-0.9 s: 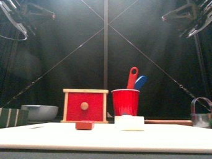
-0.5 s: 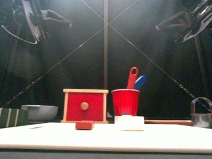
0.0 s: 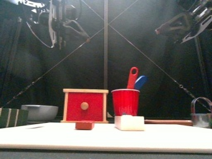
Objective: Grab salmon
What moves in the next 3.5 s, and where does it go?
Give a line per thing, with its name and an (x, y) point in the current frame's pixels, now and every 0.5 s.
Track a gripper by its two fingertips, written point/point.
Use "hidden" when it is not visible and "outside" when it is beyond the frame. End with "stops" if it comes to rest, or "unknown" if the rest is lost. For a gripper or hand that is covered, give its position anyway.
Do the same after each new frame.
robot's left gripper: (87, 39)/(88, 38) (81, 69)/(82, 68) (66, 85)/(68, 84) (75, 95)/(86, 94) (70, 101)/(99, 99) (71, 111)/(102, 110) (74, 116)/(105, 115) (73, 118)/(104, 118)
robot's right gripper: (159, 29)/(159, 29) (161, 32)/(160, 33) (161, 37)/(161, 37) (162, 40)/(162, 40) (162, 44)/(162, 44) stops

